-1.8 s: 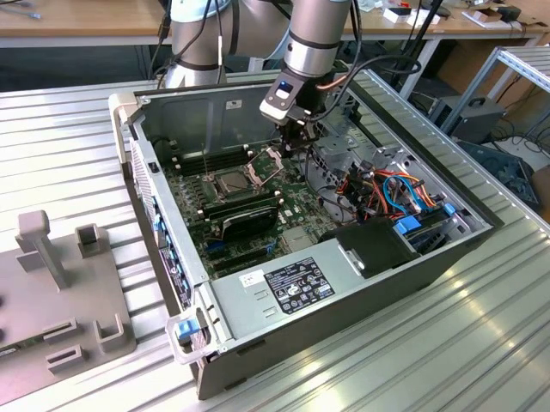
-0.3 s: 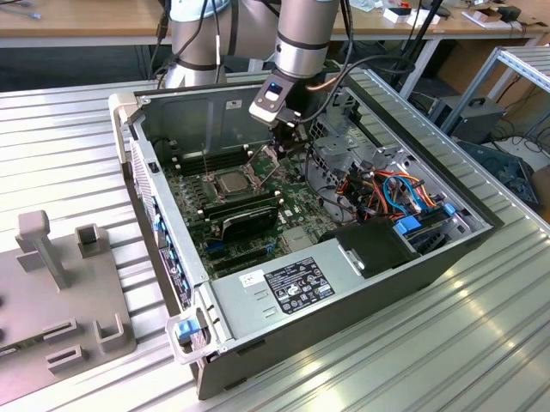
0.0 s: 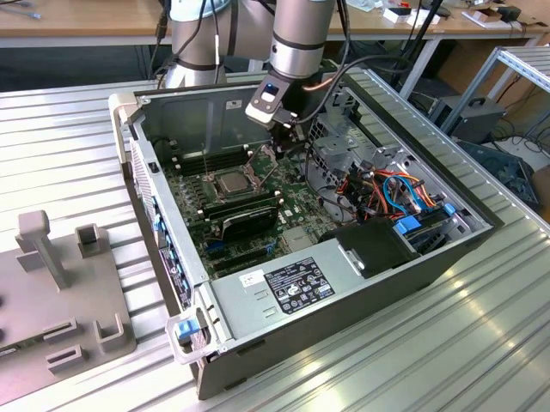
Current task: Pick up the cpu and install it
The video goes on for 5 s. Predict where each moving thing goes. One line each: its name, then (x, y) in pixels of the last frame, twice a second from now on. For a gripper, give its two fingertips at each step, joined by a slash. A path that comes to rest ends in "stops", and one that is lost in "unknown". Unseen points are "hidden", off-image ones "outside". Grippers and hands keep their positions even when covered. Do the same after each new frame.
metal CPU socket load plate: (261, 166) (261, 165) (258, 164) (254, 162) (249, 167) (244, 171) (239, 176) (234, 180) stops
gripper: (278, 156)/(278, 156) (277, 156)/(277, 156) (273, 157)/(273, 157) (267, 158)/(267, 158) (260, 160)/(260, 160) (256, 161)/(256, 161) stops

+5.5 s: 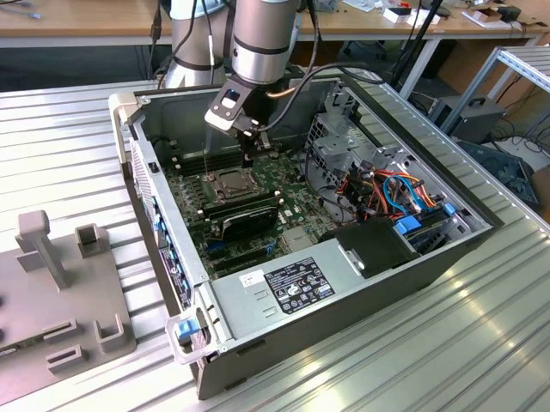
gripper: (249, 164)/(249, 164) (239, 167)/(239, 166) (233, 169)/(232, 169) (226, 171)/(226, 171) (226, 171)/(226, 171) (225, 172)/(225, 171) (225, 172)/(225, 172) (224, 175)/(224, 175) (221, 181)/(221, 181) stops

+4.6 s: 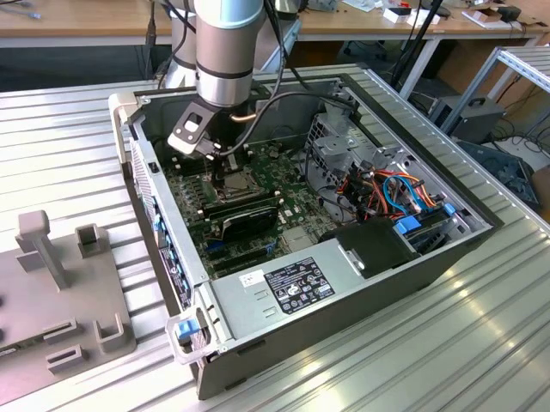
gripper: (219, 183)/(219, 183) (218, 184)/(218, 184) (218, 185)/(218, 185) (218, 185)/(217, 185) (218, 185)/(217, 185) (218, 185)/(218, 185) (218, 182)/(218, 181) (218, 177)/(218, 177) (219, 170)/(219, 170) (220, 167)/(220, 167) (224, 166)/(224, 166)

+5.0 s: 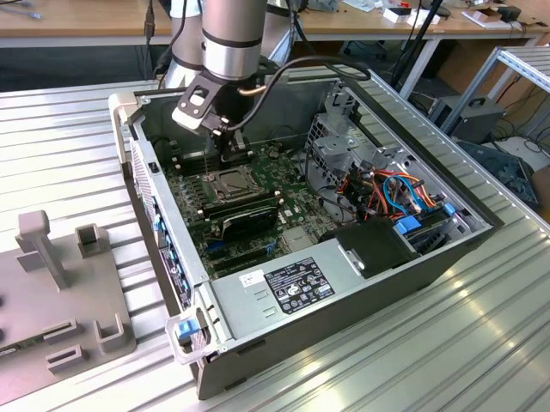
gripper: (224, 166)/(224, 166) (232, 165)/(232, 165) (238, 163)/(238, 163) (239, 163)/(238, 163) (239, 163)/(239, 163) (238, 163)/(238, 163) (234, 164)/(234, 164) (230, 165)/(230, 165) (225, 166)/(225, 166) (210, 170)/(209, 169) (204, 169)/(204, 168)

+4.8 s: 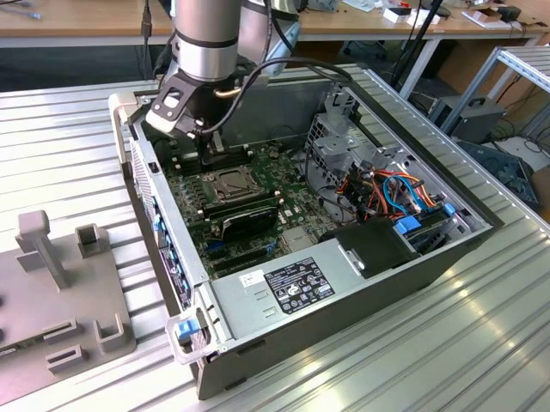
gripper: (206, 169)/(206, 169) (203, 167)/(203, 167) (200, 162)/(200, 162) (199, 161)/(199, 161) (198, 160)/(198, 160) (199, 162)/(199, 162) (201, 166)/(201, 166) stops

